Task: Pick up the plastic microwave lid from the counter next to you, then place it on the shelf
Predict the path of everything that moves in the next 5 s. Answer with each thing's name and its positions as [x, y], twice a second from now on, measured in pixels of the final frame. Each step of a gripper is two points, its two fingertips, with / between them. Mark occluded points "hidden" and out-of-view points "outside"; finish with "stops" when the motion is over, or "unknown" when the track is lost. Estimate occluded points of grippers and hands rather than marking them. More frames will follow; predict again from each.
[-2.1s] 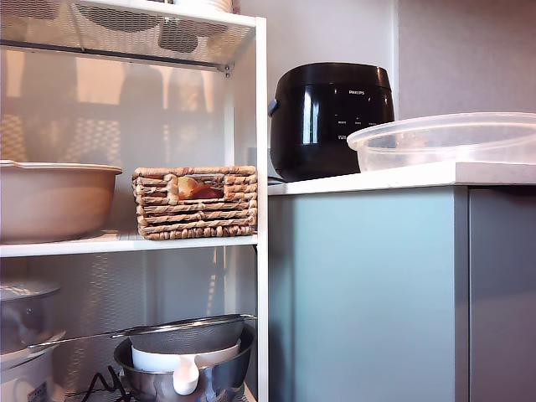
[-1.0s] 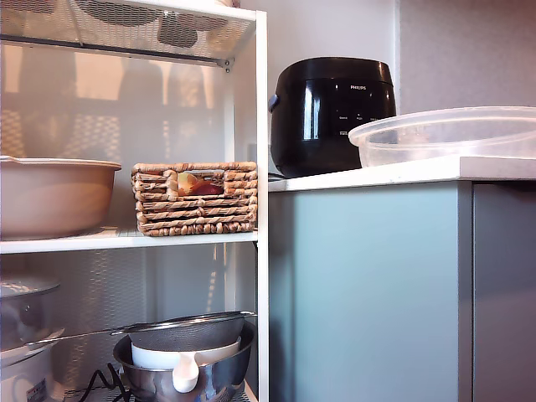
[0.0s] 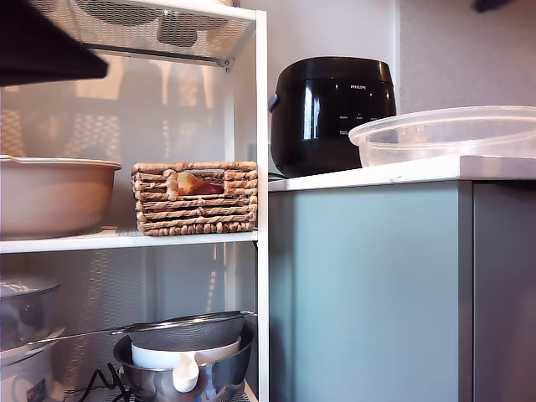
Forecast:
clear plastic microwave lid: [479, 139] [479, 139] [482, 135] [485, 130] [475, 98] [430, 49] [363, 35] [296, 20] [274, 12] [251, 7] [238, 24]
left gripper: [106, 72]/[107, 64] [154, 66]/[155, 58] [170, 65]/[171, 57] [178, 65]/[179, 57] [184, 56]/[186, 49] [187, 47]/[186, 33] [189, 57]/[181, 26] [191, 67]/[177, 18] [189, 70]/[192, 19] [187, 67]/[193, 47] [180, 90]/[183, 79]
right gripper: [477, 11]/[482, 9] [458, 72]/[463, 71] [453, 104]/[458, 102] [453, 129]/[458, 126] [445, 116]/[450, 113] [413, 69]/[418, 66] [364, 54]/[369, 50] [315, 39]/[319, 35] [299, 28]/[303, 24] [281, 17]/[286, 13] outside

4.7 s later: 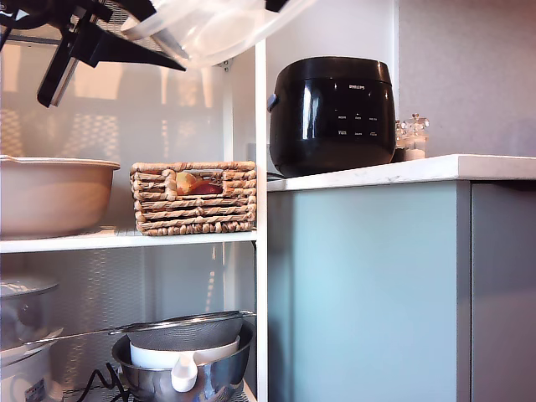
clear plastic microwave lid: [239, 5] [238, 37] [222, 49] [199, 55] [178, 64] [151, 76] [80, 81] [74, 78] [69, 92] [65, 106] [61, 115]
left gripper: [186, 70]/[188, 58] [177, 103]/[180, 93] [159, 119]/[162, 110] [137, 123]/[140, 116] [121, 132]/[126, 126] [86, 138]/[91, 131] [27, 142]/[32, 135] [18, 139]/[23, 131] [23, 141]/[29, 135] stops
right gripper: [271, 11]/[276, 8] outside outside outside outside [405, 5]/[409, 3] outside outside outside outside outside

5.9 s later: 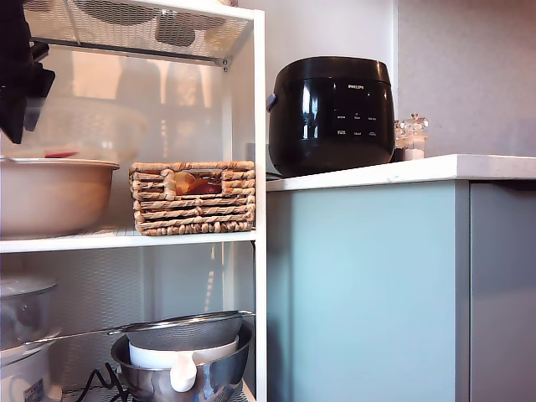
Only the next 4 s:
left gripper: [18, 144]/[31, 131] [20, 144]/[35, 128] [20, 127]/[39, 111] [11, 108]/[30, 97] [3, 96]/[16, 93] [0, 56]/[7, 55] [7, 29]/[24, 31] [8, 88]/[23, 90] outside
right gripper: outside outside outside outside outside outside [436, 37]/[440, 35] [486, 97]/[490, 94] outside

